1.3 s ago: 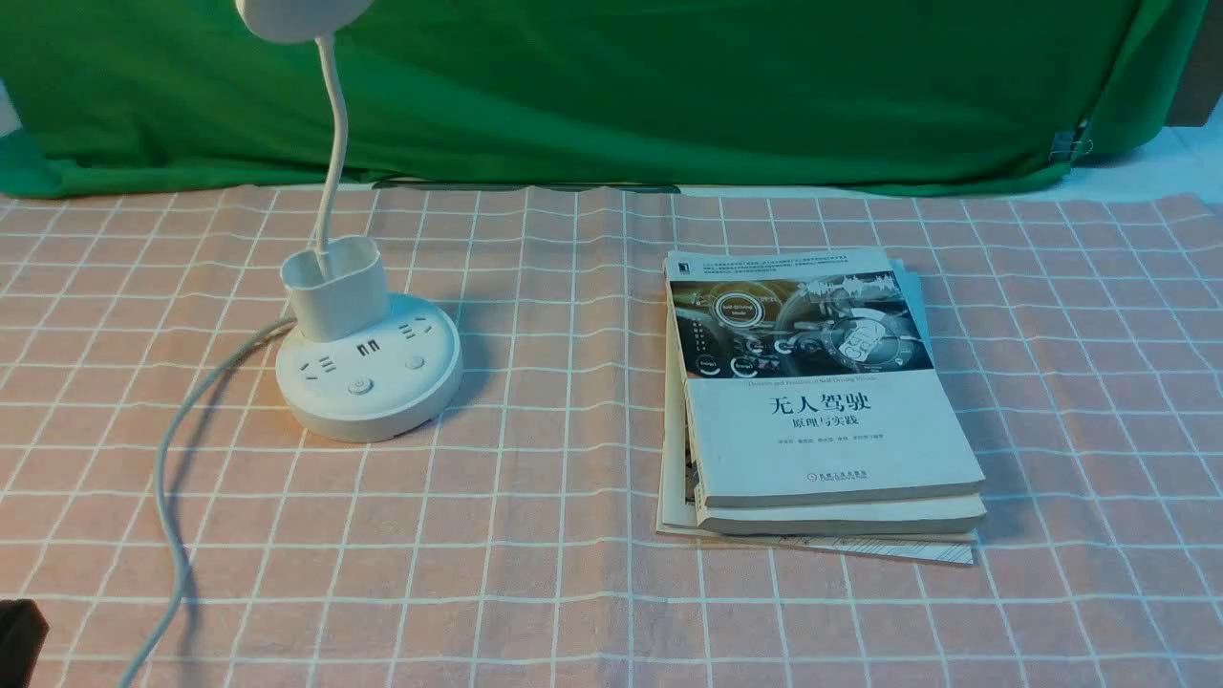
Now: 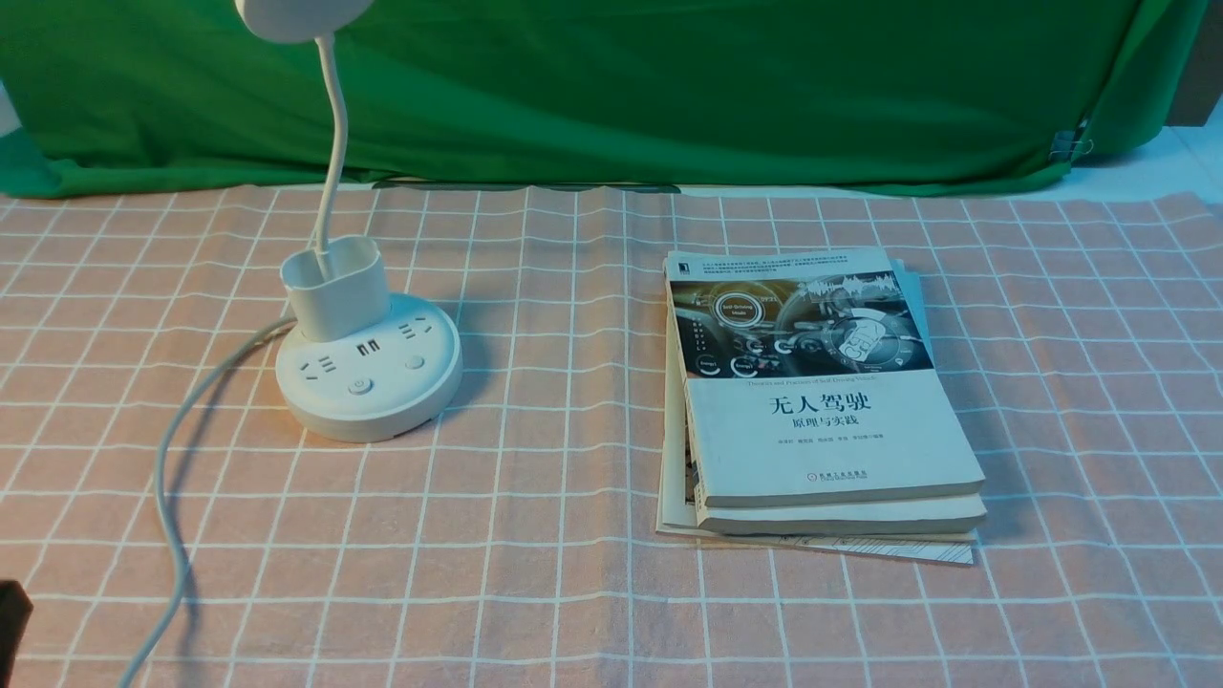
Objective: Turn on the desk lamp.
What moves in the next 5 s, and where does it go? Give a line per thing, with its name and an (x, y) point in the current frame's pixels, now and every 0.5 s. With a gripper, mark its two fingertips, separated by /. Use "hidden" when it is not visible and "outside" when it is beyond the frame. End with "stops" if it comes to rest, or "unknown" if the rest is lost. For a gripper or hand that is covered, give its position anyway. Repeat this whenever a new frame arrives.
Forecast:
robot's left gripper: (2, 603)/(7, 603) outside outside (293, 362)/(297, 361) (424, 342)/(427, 343) (405, 348)/(408, 349) (411, 338)/(414, 339) (424, 347)/(427, 347) (425, 363)/(428, 363) (394, 352)/(397, 353) (231, 380)/(235, 380)

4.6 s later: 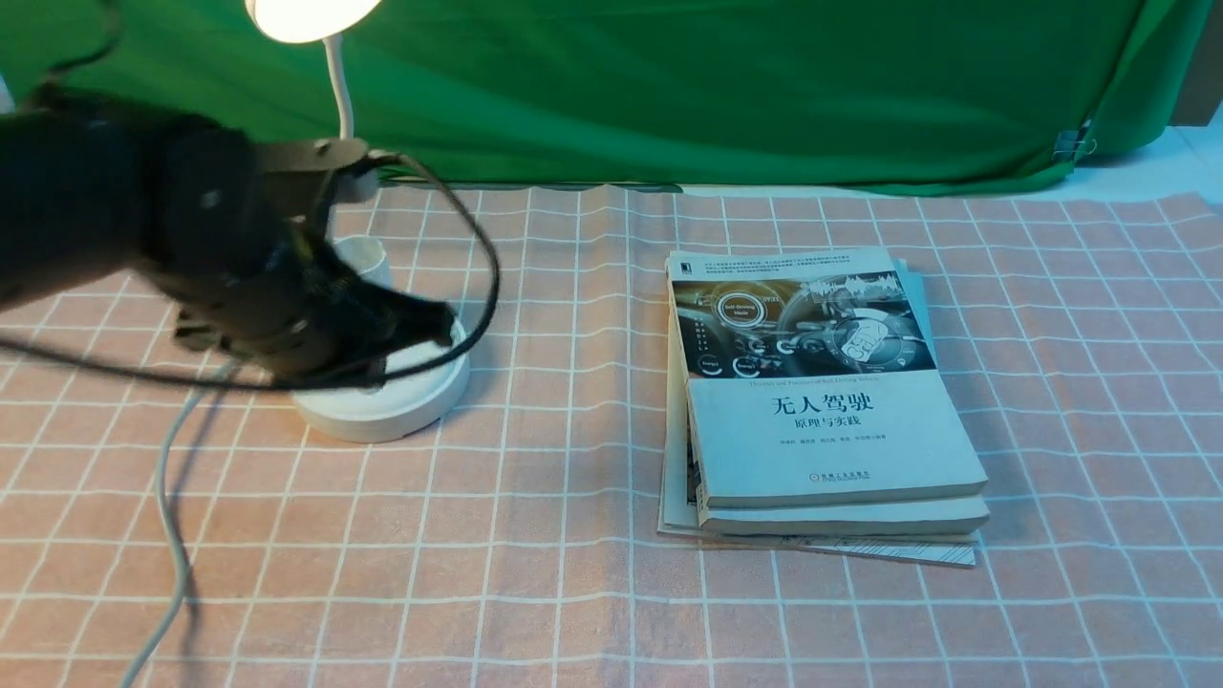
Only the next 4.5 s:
robot's left gripper: (374, 379)/(377, 379) (192, 379)/(197, 379) (152, 541)/(155, 541) (14, 454)/(19, 455) (50, 627)/(54, 627) stops

